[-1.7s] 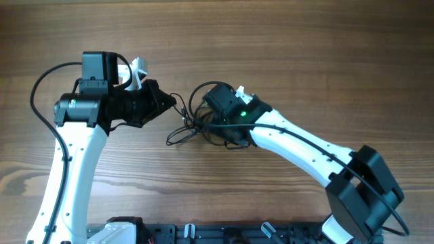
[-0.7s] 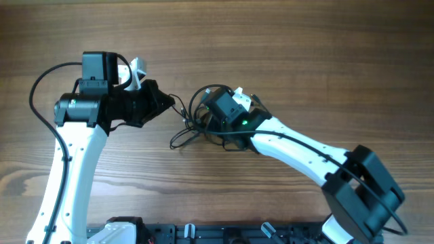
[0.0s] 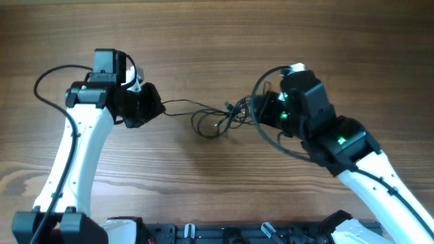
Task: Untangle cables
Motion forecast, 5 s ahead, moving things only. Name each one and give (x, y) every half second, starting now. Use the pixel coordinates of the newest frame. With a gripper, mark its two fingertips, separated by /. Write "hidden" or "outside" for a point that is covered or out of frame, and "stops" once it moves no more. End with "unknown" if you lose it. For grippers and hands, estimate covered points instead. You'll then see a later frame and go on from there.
tangled black cables: (220, 115) (214, 119) (208, 123) (202, 127) (205, 130) (207, 132) (216, 127) (223, 120) (219, 116) (234, 121) (239, 123)
robot's left gripper: (162, 110)/(162, 110) (143, 114)/(143, 114) (151, 111)/(152, 110) (150, 113)/(150, 113) (162, 113)/(162, 113) (162, 113)/(162, 113) (157, 113)/(157, 113) (147, 113)/(148, 112) (158, 115)/(168, 108) (191, 112)/(201, 105) (167, 119)/(179, 108)
robot's right gripper: (260, 101)/(260, 102) (305, 101)/(305, 101) (254, 110)/(268, 116) (201, 116)/(214, 120) (209, 119)/(220, 124) (216, 124)/(218, 125) (220, 122)/(220, 122) (232, 110)/(233, 110) (239, 107)/(239, 107) (244, 109)/(245, 109) (255, 112)/(255, 113)

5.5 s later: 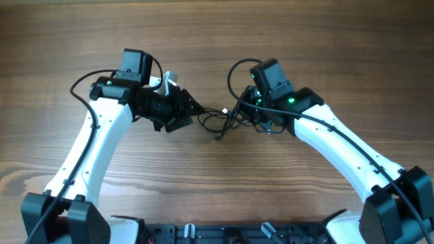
tangled black cables: (232, 119) (232, 121) (230, 120) (224, 118) (220, 119) (208, 132) (210, 133) (202, 133) (205, 127) (212, 119) (218, 115)
robot's left gripper: (192, 120)/(203, 111) (202, 122)/(212, 115) (198, 118)/(198, 118) (164, 116)/(164, 116) (138, 118)/(138, 117) (139, 112)/(139, 112) (132, 115)/(132, 115) (129, 115)/(129, 115) (129, 115)/(129, 115) (124, 119)/(124, 119) (122, 121)/(122, 121)
robot's right gripper: (239, 109)/(239, 110) (235, 111)/(235, 112) (243, 119)/(243, 119) (240, 117)/(240, 117) (265, 111)/(266, 112) (253, 103)/(264, 107) (231, 132)/(247, 135) (216, 131)/(231, 134) (214, 139)/(216, 140) (245, 127)/(246, 127) (290, 109)/(291, 109)

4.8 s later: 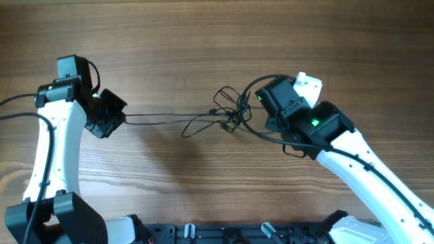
tangled black cables: (216, 115) (221, 117) (226, 119) (227, 110) (227, 99) (223, 106) (218, 117) (214, 127) (208, 133) (202, 138) (200, 141)
robot's left gripper: (123, 120)/(123, 120) (118, 123)/(118, 123) (112, 125)/(112, 125) (110, 124)/(110, 124) (112, 123)/(112, 123) (112, 123)/(112, 123) (122, 120)/(129, 109) (162, 112)/(177, 101) (175, 115)/(190, 104) (191, 120)/(204, 111) (197, 115)/(197, 115)
robot's right gripper: (288, 115)/(289, 115) (319, 106)/(319, 106) (333, 106)/(334, 107) (315, 79)/(315, 79) (332, 44)/(332, 45) (324, 56)/(324, 56) (293, 68)/(294, 68) (230, 84)/(230, 84) (216, 93)/(216, 93) (209, 92)/(209, 92) (209, 94)/(209, 93)

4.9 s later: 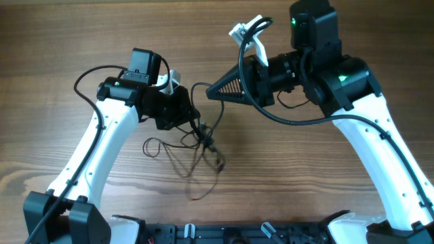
tangled black cables: (198, 142) (207, 138) (215, 134) (215, 134) (215, 134) (212, 132) (209, 129) (207, 125) (206, 128) (212, 128) (240, 115)
robot's left gripper: (198, 115)/(198, 115) (182, 118)/(182, 117) (175, 118)/(181, 114) (172, 119)/(181, 113) (171, 119)/(182, 112) (171, 119)/(182, 112) (171, 119)/(183, 112) (195, 113)/(205, 107) (203, 109)/(204, 108) (197, 114)/(197, 114) (167, 114)/(167, 114)
robot's right gripper: (209, 94)/(209, 94) (249, 92)/(250, 92) (250, 88)/(280, 95) (236, 107)/(245, 107) (224, 120)/(231, 119) (224, 120)/(227, 119) (218, 120)/(218, 120) (209, 103)/(210, 103) (205, 108)/(205, 108) (212, 114)/(213, 114) (270, 89)/(270, 89)

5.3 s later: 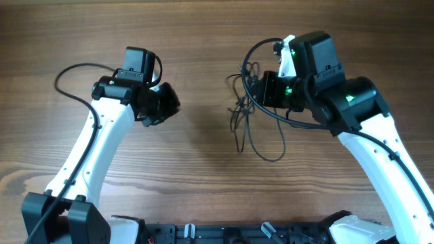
tangled black cables: (252, 107) (239, 114) (221, 122) (216, 119) (213, 123) (210, 128) (209, 128) (208, 128) (205, 125) (212, 119) (207, 125)
robot's left gripper: (175, 111)/(180, 108) (207, 103)/(217, 100) (203, 96)/(209, 92) (166, 97)/(172, 86) (172, 104)/(178, 91) (177, 106)/(182, 94) (178, 104)/(182, 96) (187, 106)/(190, 100) (178, 107)/(178, 107) (159, 113)/(159, 113) (145, 115)/(145, 115)
robot's right gripper: (253, 89)/(253, 89) (240, 96)/(241, 96) (226, 105)/(226, 105) (214, 103)/(214, 103) (203, 121)/(203, 120) (205, 112)/(206, 112) (206, 108)/(206, 108) (204, 109)/(204, 109) (206, 109)/(206, 108) (245, 90)/(246, 90) (275, 83)/(279, 84)

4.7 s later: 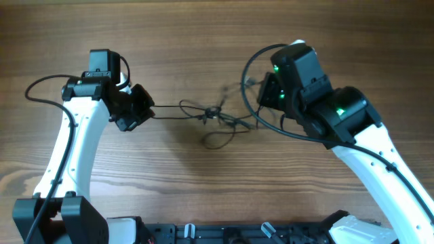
tangled black cables: (216, 117) (203, 129) (202, 130) (202, 130) (202, 130) (200, 131) (202, 127) (203, 124) (194, 135) stops
robot's left gripper: (152, 114)/(152, 114) (149, 112)/(149, 112) (170, 103)/(170, 103) (156, 110)/(156, 110) (148, 111)/(148, 111) (143, 111)/(143, 111) (140, 111)/(141, 111) (133, 116)/(133, 116) (140, 113)/(140, 113) (166, 100)/(166, 100) (142, 109)/(142, 109)
robot's right gripper: (270, 85)/(270, 85) (268, 85)/(276, 88) (216, 108)/(235, 109) (197, 121)/(219, 115) (187, 120)/(205, 108) (189, 121)/(194, 116) (193, 126)/(193, 126) (228, 78)/(228, 78) (270, 87)/(270, 87) (210, 117)/(226, 113) (181, 139)/(200, 128)

